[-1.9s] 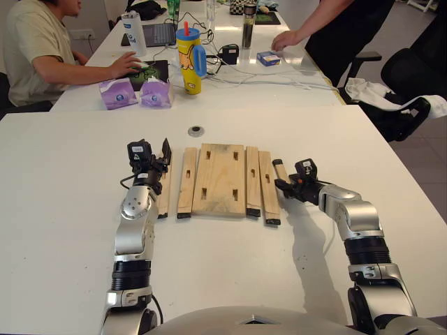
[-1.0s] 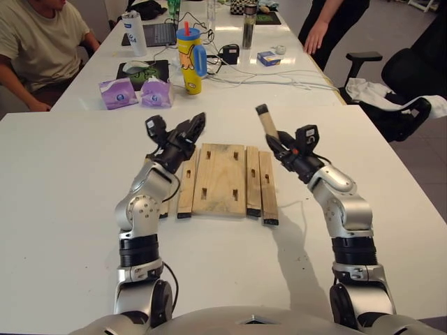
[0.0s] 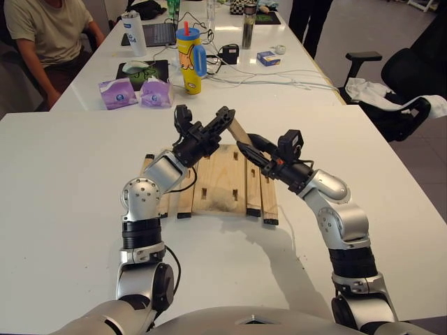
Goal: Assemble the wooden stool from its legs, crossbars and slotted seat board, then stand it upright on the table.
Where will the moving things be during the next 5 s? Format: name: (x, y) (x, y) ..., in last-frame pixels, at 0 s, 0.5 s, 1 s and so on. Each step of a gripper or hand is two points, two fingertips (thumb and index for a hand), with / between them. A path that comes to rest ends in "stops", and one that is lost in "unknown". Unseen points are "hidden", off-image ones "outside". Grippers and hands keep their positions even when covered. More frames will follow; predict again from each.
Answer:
short wooden crossbar with black ends: (242, 136) (200, 146) (175, 154) (175, 160) (176, 163) (179, 163) (181, 162) (183, 162) (183, 161) (183, 161) (179, 159)
left gripper: (226, 107)/(234, 110) (179, 121)/(187, 124) (152, 133)/(159, 135) (153, 140)/(160, 142) (158, 144)/(164, 146) (167, 144)/(173, 147) (177, 144)/(182, 148) (179, 137)/(187, 140) (170, 118)/(184, 120) (160, 99)/(182, 100) (159, 50)/(182, 52)
right gripper: (237, 142)/(248, 134) (250, 145)/(264, 138) (256, 148)/(272, 141) (252, 150)/(267, 144) (248, 154)/(263, 148) (247, 159)/(262, 153) (246, 164)/(261, 158) (245, 167)/(259, 161) (243, 166)/(258, 160) (242, 165)/(256, 159) (238, 161)/(254, 156)
seated person's left hand in image: (61, 98)/(57, 107) (65, 91)/(61, 100) (67, 87)/(64, 96) outside outside outside outside outside outside outside outside
seated person's right hand in image: outside outside outside outside (89, 54)/(94, 55) (87, 56)/(92, 58) (86, 58)/(91, 60) (84, 59)/(90, 62) (82, 57)/(88, 61) (79, 55)/(87, 60) (78, 55)/(86, 60)

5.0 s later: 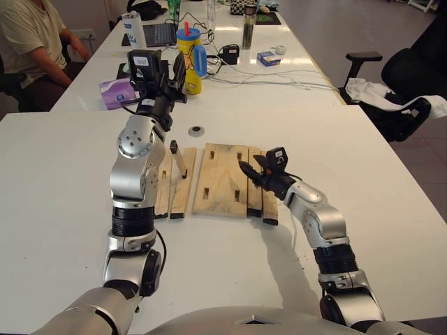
short wooden crossbar with black ends: (179, 159) (182, 159) (181, 158) (183, 159) (182, 157) (182, 156) (177, 156) (177, 155) (190, 134) (206, 110) (213, 110)
slotted wooden leg: (184, 183) (186, 181) (186, 181) (186, 181) (186, 179) (186, 179) (185, 178) (184, 177) (200, 155) (230, 133) (243, 135)
left gripper: (159, 50)/(182, 52) (168, 112)/(186, 112) (152, 64)/(175, 61) (173, 106)/(192, 106) (161, 96)/(182, 96) (161, 129)/(180, 129) (162, 147)/(178, 148) (168, 141)/(178, 146) (174, 110)/(186, 117) (177, 75)/(198, 84) (181, 72)/(204, 82)
right gripper: (238, 161)/(254, 156) (235, 163)/(250, 157) (235, 163)/(250, 157) (234, 165)/(249, 159) (236, 167)/(250, 161) (233, 170)/(248, 163) (230, 170)/(244, 163) (233, 161)/(248, 154) (237, 144)/(250, 140) (255, 114)/(252, 127) (265, 101)/(254, 114)
seated person's right hand in image: (78, 55)/(86, 60) (85, 54)/(92, 58) outside (95, 51)/(100, 52) (102, 41)/(107, 42) outside outside outside (102, 38)/(106, 39) (100, 39)/(104, 42) (92, 42)/(98, 47)

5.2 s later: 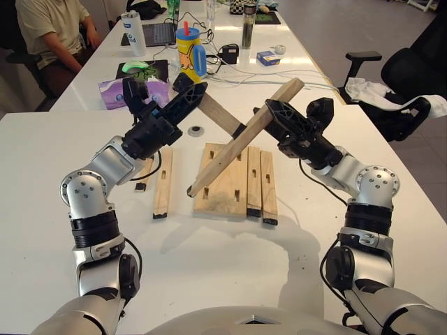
short wooden crossbar with black ends: (216, 112) (218, 113) (229, 122) (232, 135) (225, 146) (221, 157) (219, 167) (212, 166) (203, 167) (209, 166) (216, 163)
slotted wooden leg: (246, 137) (251, 140) (263, 140) (266, 144) (260, 150) (257, 156) (255, 162) (247, 162) (237, 164) (243, 162) (249, 158)
slotted wooden leg: (268, 188) (268, 188) (268, 188) (268, 188) (268, 188) (268, 188) (269, 189) (268, 189) (265, 188) (272, 187) (279, 186)
slotted wooden seat board: (223, 180) (223, 180) (223, 180) (222, 180) (222, 180) (222, 178) (222, 176) (217, 176) (211, 177) (214, 176) (218, 174)
left gripper: (183, 74)/(207, 84) (158, 64)/(177, 65) (184, 135)/(197, 142) (214, 189)/(223, 207) (214, 195)/(220, 214) (214, 196)/(221, 215) (216, 193)/(225, 211) (210, 192)/(220, 209) (202, 193)/(213, 209) (208, 193)/(218, 208) (216, 193)/(225, 206)
right gripper: (265, 100)/(254, 109) (268, 100)/(259, 107) (272, 110)/(268, 110) (267, 123)/(267, 117) (257, 134)/(257, 125) (247, 155)/(249, 138) (238, 181)/(240, 156) (256, 185)/(265, 169) (240, 195)/(258, 193) (246, 196)/(262, 193) (253, 197)/(266, 193)

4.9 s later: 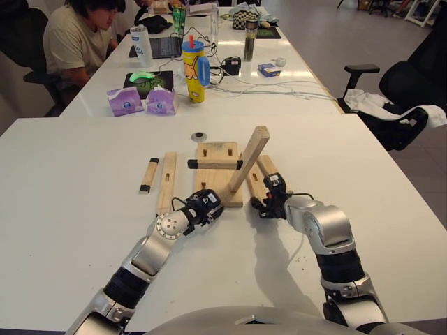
short wooden crossbar with black ends: (215, 164) (217, 162) (217, 161) (217, 161) (217, 161) (217, 161) (217, 161) (217, 161) (228, 154) stops
slotted wooden leg: (249, 159) (251, 156) (252, 154) (252, 154) (252, 154) (252, 154) (252, 154) (252, 154) (261, 143) stops
slotted wooden leg: (256, 183) (256, 158) (258, 86) (219, 85) (226, 154) (209, 186) (171, 186) (134, 169) (147, 155) (173, 157) (187, 156)
slotted wooden seat board: (218, 174) (218, 172) (218, 170) (218, 170) (218, 170) (218, 170) (218, 170) (218, 170) (221, 165) stops
left gripper: (215, 194)/(223, 207) (217, 191)/(227, 205) (216, 185)/(228, 203) (198, 154)/(204, 170) (199, 148)/(200, 160) (184, 150)/(183, 158) (153, 157)/(155, 165) (119, 145)/(124, 153) (134, 134)/(142, 144) (164, 137)/(171, 149) (182, 137)/(188, 150)
right gripper: (251, 198)/(266, 194) (254, 173)/(267, 170) (254, 106)/(268, 104) (244, 136)/(258, 125) (253, 191)/(259, 175) (251, 214)/(254, 198) (237, 208)/(242, 195) (218, 196)/(229, 188) (220, 183)/(237, 178) (216, 188)/(232, 181) (216, 191)/(231, 182)

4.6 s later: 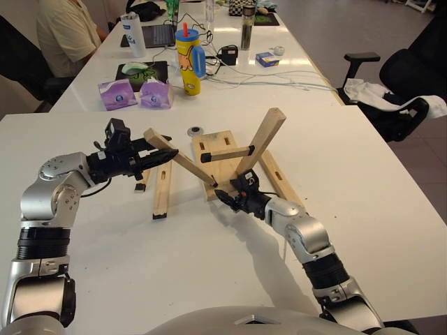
slotted wooden leg: (180, 158) (189, 156) (199, 154) (201, 151) (200, 151) (199, 150) (201, 149) (202, 149) (203, 149) stops
left gripper: (172, 138)/(179, 151) (186, 136)/(192, 149) (200, 134)/(204, 148) (204, 131)/(209, 146) (203, 130)/(207, 145) (202, 129)/(205, 144) (203, 130)/(207, 148) (179, 53)/(194, 61) (174, 3)/(198, 7) (196, 30)/(223, 37) (189, 62)/(214, 67)
right gripper: (215, 190)/(231, 181) (216, 192)/(231, 183) (216, 194)/(231, 184) (219, 185)/(228, 177) (224, 184)/(232, 179) (230, 183)/(236, 181) (227, 182)/(233, 181) (226, 180)/(232, 179) stops

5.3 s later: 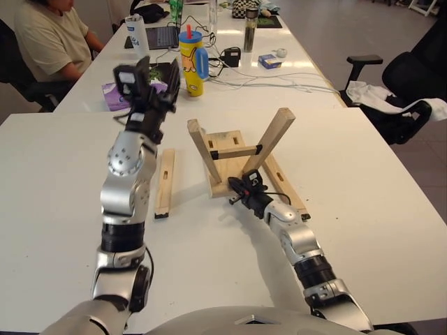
short wooden crossbar with black ends: (236, 152) (231, 153) (207, 162) (187, 164) (182, 158) (194, 131) (208, 128) (221, 126) stops
slotted wooden leg: (269, 142) (262, 146) (235, 167) (203, 182) (196, 177) (170, 140) (182, 132) (193, 123) stops
slotted wooden leg: (205, 151) (199, 150) (177, 149) (168, 142) (166, 138) (212, 117) (231, 117) (249, 117) stops
slotted wooden seat board: (229, 164) (227, 165) (218, 174) (217, 184) (213, 181) (217, 182) (220, 182) (224, 183) stops
left gripper: (148, 57)/(176, 59) (155, 164)/(176, 169) (174, 212)/(185, 226) (193, 241)/(200, 262) (200, 218)/(210, 234) (190, 183)/(200, 194) (154, 162)/(169, 169) (117, 142)/(138, 144) (129, 176)/(143, 174) (135, 178)/(149, 178) (140, 176)/(151, 177)
right gripper: (228, 178)/(234, 177) (262, 169)/(268, 168) (237, 169)/(241, 163) (223, 161)/(228, 158) (242, 171)/(244, 168) (233, 195)/(235, 192) (230, 179)/(234, 175) (227, 162)/(232, 158) (230, 161)/(241, 155) (226, 165)/(236, 160) (230, 159)/(241, 154)

